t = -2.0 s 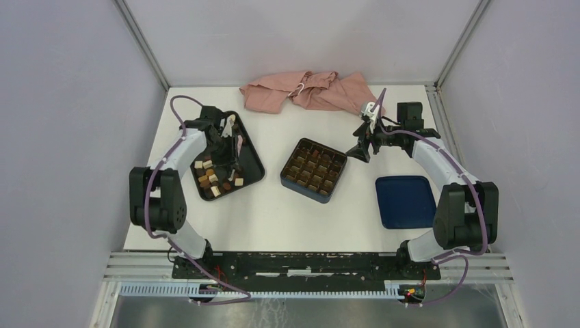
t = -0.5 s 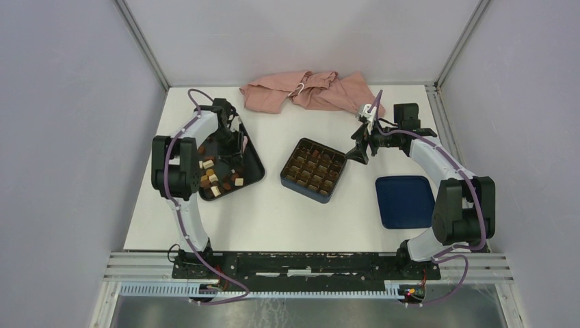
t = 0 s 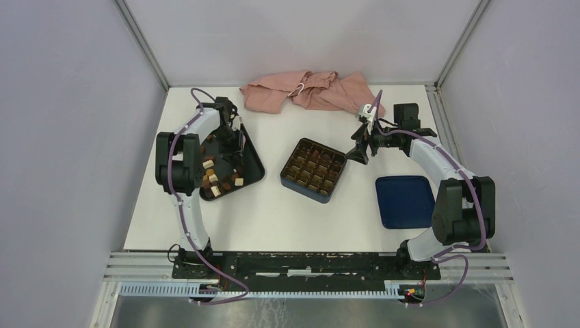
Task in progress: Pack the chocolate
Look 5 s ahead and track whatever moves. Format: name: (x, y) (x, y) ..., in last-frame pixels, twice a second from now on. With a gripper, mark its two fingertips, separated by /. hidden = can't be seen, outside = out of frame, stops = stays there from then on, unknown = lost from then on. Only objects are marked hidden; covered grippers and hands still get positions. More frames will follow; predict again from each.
pink-tipped tongs: (241, 149) (240, 149) (237, 156) (269, 167) (279, 169) (275, 166) (264, 158) (254, 156) (252, 157) stops
brown chocolate piece: hidden hidden hidden (289, 153) (314, 154) stops
robot's left gripper: (238, 165)/(243, 164) (238, 165)/(242, 165) (238, 169)/(242, 168) (272, 180)/(276, 180) (281, 181)/(285, 181) (279, 181)/(283, 182) (265, 166)/(268, 167) (252, 168)/(256, 169) stops
robot's right gripper: (345, 156)/(351, 138) (345, 156)/(351, 138) (344, 156)/(350, 138) (344, 156)/(350, 138) (345, 156)/(351, 138) (343, 157)/(350, 139) (334, 154)/(336, 131) (331, 152)/(333, 139) (328, 147)/(330, 140) (328, 147)/(329, 145) (330, 145)/(330, 145)

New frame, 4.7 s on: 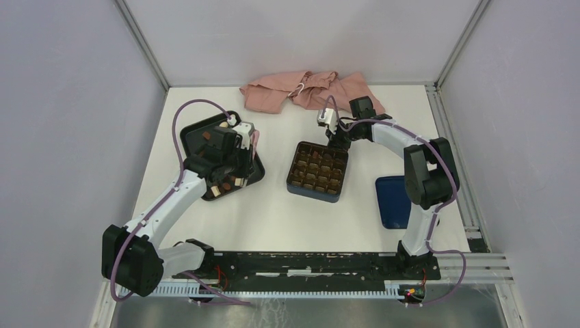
pink-tipped tongs: (250, 158) (249, 157) (248, 156) (249, 156) (250, 156) (254, 156) (263, 156) (279, 155) (296, 153) (305, 155) (309, 157)
brown chocolate piece: (315, 155) (317, 149) (319, 143) (317, 143) (313, 147) (313, 158) stops
robot's left gripper: (250, 168)/(254, 169) (249, 167)/(253, 168) (249, 166)/(253, 167) (249, 166)/(253, 167) (251, 166)/(254, 167) (255, 167)/(258, 168) (265, 168)/(268, 169) (287, 163)/(289, 164) (301, 162)/(304, 163) (310, 163)/(313, 164) (312, 164)/(316, 165)
robot's right gripper: (328, 146)/(328, 146) (330, 138)/(330, 138) (330, 136)/(330, 136) (327, 136)/(327, 136) (324, 139)/(324, 139) (327, 150)/(327, 150) (333, 146)/(337, 137) (324, 137)/(329, 122) (306, 141)/(309, 130) (299, 144)/(304, 137) (297, 144)/(299, 143)

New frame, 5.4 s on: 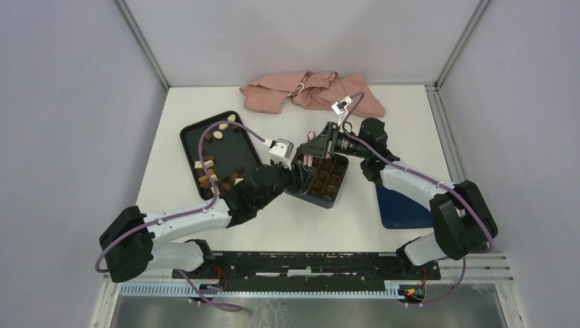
robot's left gripper: (303, 167)/(315, 171) (283, 165)/(304, 172) (275, 165)/(296, 171) (299, 169)/(319, 176) (307, 164)/(317, 167) (305, 171)/(316, 173) (308, 172)/(316, 174) stops

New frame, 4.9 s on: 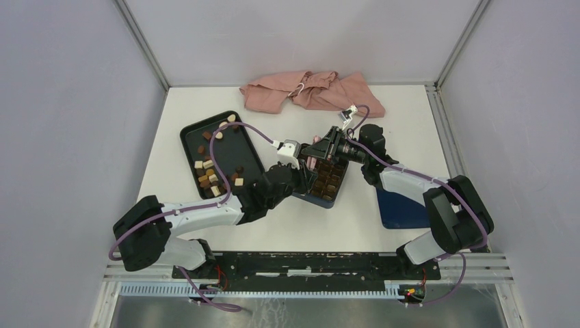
pink-tipped tongs: (310, 166) (304, 165) (273, 157) (238, 142) (218, 141) stops
robot's left gripper: (312, 171)/(316, 172) (306, 172)/(309, 173) (276, 165)/(280, 165) (238, 151)/(245, 149) (219, 154)/(225, 151) (217, 152)/(223, 150) (215, 155)/(221, 152) (216, 154)/(222, 151) (217, 151)/(223, 148) stops
robot's right gripper: (303, 151)/(304, 152) (301, 150)/(305, 152) (312, 139)/(317, 135) (318, 139)/(323, 130) stops

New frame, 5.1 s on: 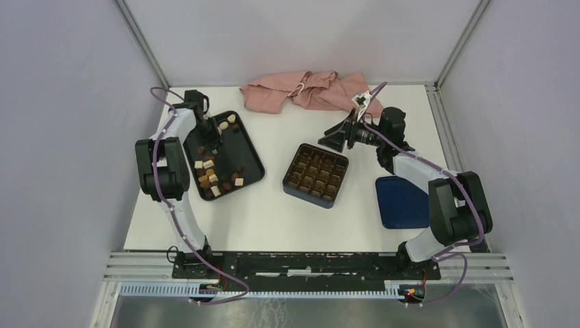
blue compartmented chocolate box: (315, 175) (315, 175) (315, 175) (315, 175) (315, 175) (315, 175) (317, 173) (316, 158) (317, 163) (317, 166) (315, 168)
pink-tipped tongs: (217, 140) (217, 140) (224, 148) (234, 157) (249, 164) (264, 170) (274, 173) (279, 174) (282, 174) (286, 172) (287, 172)
brown chocolate piece: (316, 159) (316, 159) (316, 159) (316, 159) (316, 159) (316, 159) (316, 156) (316, 139) (316, 144) (314, 147) (313, 148)
white oval chocolate: hidden hidden hidden (245, 138) (259, 143) (278, 150) (287, 153) (293, 154) (296, 154) stops
robot's left gripper: (217, 151)/(223, 148) (218, 151)/(223, 149) (224, 162)/(229, 159) (239, 170)/(243, 169) (248, 172)/(252, 171) (267, 180)/(271, 180) (275, 184)/(279, 184) (279, 184)/(283, 184) (281, 186)/(286, 186) (285, 179)/(290, 180) (283, 181)/(289, 182)
robot's right gripper: (319, 141)/(325, 132) (319, 141)/(325, 132) (324, 145)/(331, 128) (328, 149)/(332, 136) (328, 157)/(332, 145) (328, 155)/(329, 150) (329, 150)/(329, 150) (327, 133)/(327, 133) (327, 137)/(327, 137) (326, 140)/(326, 140) (325, 142)/(325, 142)

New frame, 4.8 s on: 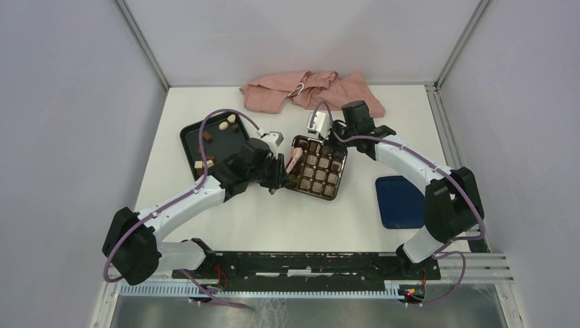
blue compartmented chocolate box: (315, 168) (314, 170) (313, 172) (312, 174) (312, 174) (312, 176) stops
pink-tipped tongs: (286, 171) (288, 173) (289, 170) (288, 171) (287, 172) (287, 173) (287, 174) (287, 170) (269, 158) (249, 148) (229, 137)
brown chocolate piece: (313, 148) (313, 150) (312, 153) (311, 155) (311, 156) (311, 158) (311, 158) (311, 161) stops
white oval chocolate: (298, 151) (299, 154) (300, 152) (298, 152) (297, 154) (297, 155) (296, 166) stops
robot's left gripper: (284, 179)/(289, 181) (284, 181)/(289, 182) (285, 178)/(291, 180) (283, 178)/(289, 180) (283, 179)/(288, 181) (283, 181)/(289, 182) (282, 182)/(289, 184) (283, 179)/(289, 181) (270, 168)/(276, 169) (228, 160)/(235, 158) (226, 149)/(232, 147)
robot's right gripper: (325, 141)/(325, 141) (324, 144)/(324, 144) (323, 145)/(323, 145) (322, 148)/(322, 148) (322, 149)/(322, 149) (323, 150)/(323, 150) (323, 150)/(323, 150) (324, 154)/(324, 154) (323, 158)/(325, 151) (325, 142)/(328, 128) (322, 153)/(324, 139)

